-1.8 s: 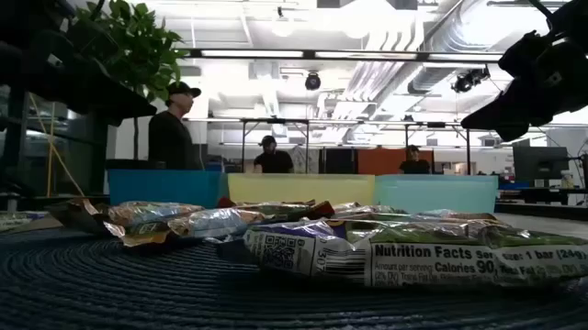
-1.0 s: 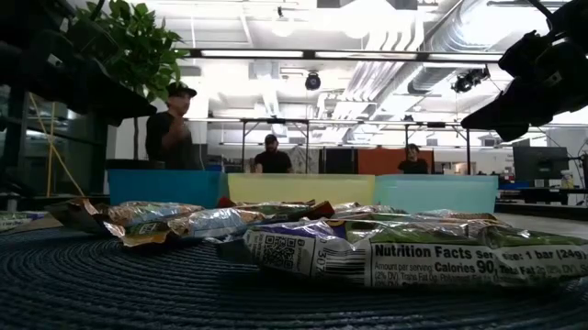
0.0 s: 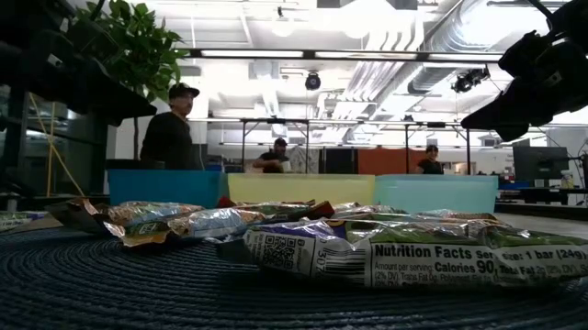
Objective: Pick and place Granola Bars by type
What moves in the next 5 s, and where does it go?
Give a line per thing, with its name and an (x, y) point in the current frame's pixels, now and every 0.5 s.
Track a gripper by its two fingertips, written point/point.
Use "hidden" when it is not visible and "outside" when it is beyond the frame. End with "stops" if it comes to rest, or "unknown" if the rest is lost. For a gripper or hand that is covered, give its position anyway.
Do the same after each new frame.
robot's right gripper: (463, 126)/(463, 126) (463, 126)/(463, 126) (463, 126)/(463, 126) (458, 124)/(458, 124) (458, 98)/(458, 98) (456, 73)/(456, 73) (440, 69)/(437, 75) (422, 88)/(419, 94) (489, 61)/(473, 71) outside/(564, 96) outside

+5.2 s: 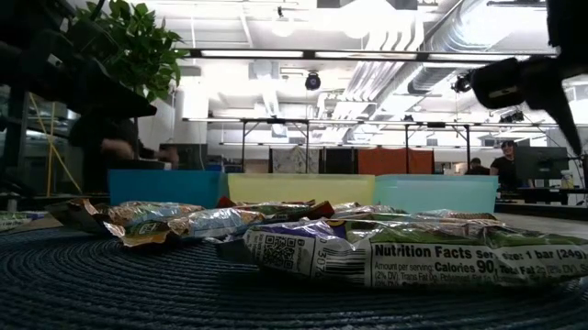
robot's right gripper: outside outside outside/(581, 227) outside outside outside outside outside outside outside outside

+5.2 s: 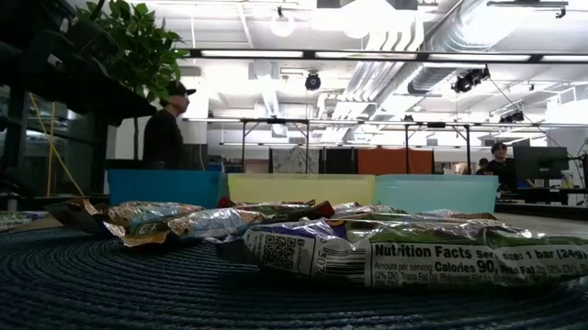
green granola bar: hidden hidden hidden hidden hidden hidden (390, 35) (402, 83) (419, 146) hidden hidden
robot's right gripper: outside outside outside outside outside (371, 7)/(373, 10) (383, 29)/(385, 31) (410, 88)/(413, 88) (428, 150)/(430, 151) (441, 194)/(444, 195) (439, 194)/(442, 195)

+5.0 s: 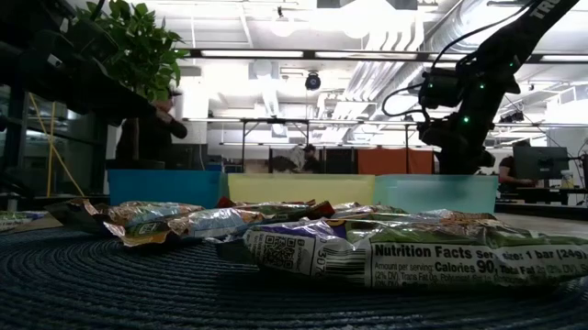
robot's right gripper: (439, 194)/(442, 195) (441, 195)/(444, 196) (441, 195)/(443, 196) (441, 195)/(443, 196) (440, 194)/(442, 196) (439, 193)/(442, 196) (416, 164)/(419, 167) (386, 73)/(381, 90) outside/(382, 22) outside outside

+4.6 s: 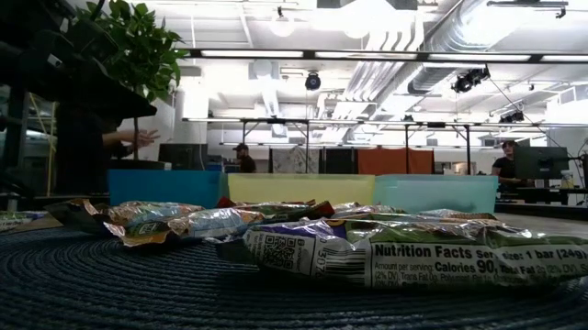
robot's right gripper: outside outside outside (381, 68)/(369, 99) (410, 116)/(384, 152) (369, 90)/(347, 140) (357, 152)/(338, 179) (353, 183)/(336, 201) (355, 226)/(338, 230) (347, 233)/(333, 233) (361, 282)/(340, 265)

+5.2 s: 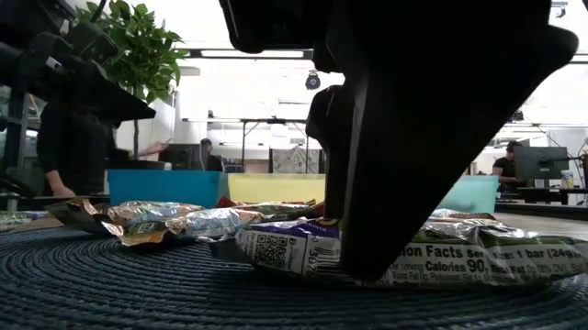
green and purple granola bar: (404, 254) (404, 254) (394, 251) (394, 249) (402, 249) (410, 249) (421, 252) (403, 208) (303, 27) hidden hidden
robot's right gripper: (350, 292)/(334, 271) (360, 313)/(341, 284) (360, 313)/(345, 289) (368, 297)/(353, 279) (372, 283)/(355, 269) (373, 278)/(361, 270) (391, 281)/(377, 275) (371, 267)/(360, 265) outside outside outside

